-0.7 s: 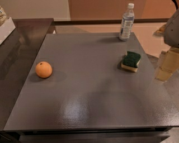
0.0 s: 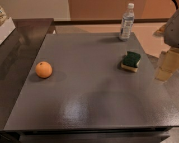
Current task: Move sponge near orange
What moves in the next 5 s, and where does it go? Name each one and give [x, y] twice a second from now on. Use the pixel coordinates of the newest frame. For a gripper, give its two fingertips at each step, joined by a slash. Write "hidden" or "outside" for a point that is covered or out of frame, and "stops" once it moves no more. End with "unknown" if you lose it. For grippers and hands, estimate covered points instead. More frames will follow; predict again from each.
green and yellow sponge: [131, 61] [131, 61] [131, 61] [131, 61] [131, 61] [131, 61] [130, 61] [129, 60] [122, 58] [110, 57] [96, 59]
robot gripper: [159, 81]/[154, 34] [150, 78]/[150, 35] [142, 74]/[146, 37] [133, 73]/[142, 41] [130, 73]/[138, 45] [128, 72]/[135, 49] [127, 70]/[134, 50] [127, 68]/[133, 52] [120, 65]/[124, 50] [110, 65]/[112, 48] [97, 67]/[95, 49]

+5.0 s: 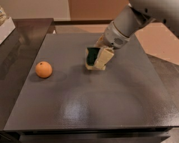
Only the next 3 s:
green and yellow sponge: [96, 59] [84, 63] [76, 65] [70, 67] [67, 68] stops
robot gripper: [97, 67]/[95, 49] [85, 72]/[82, 53] [77, 74]/[73, 55] [72, 75]/[68, 57] [69, 77]/[65, 58] stops

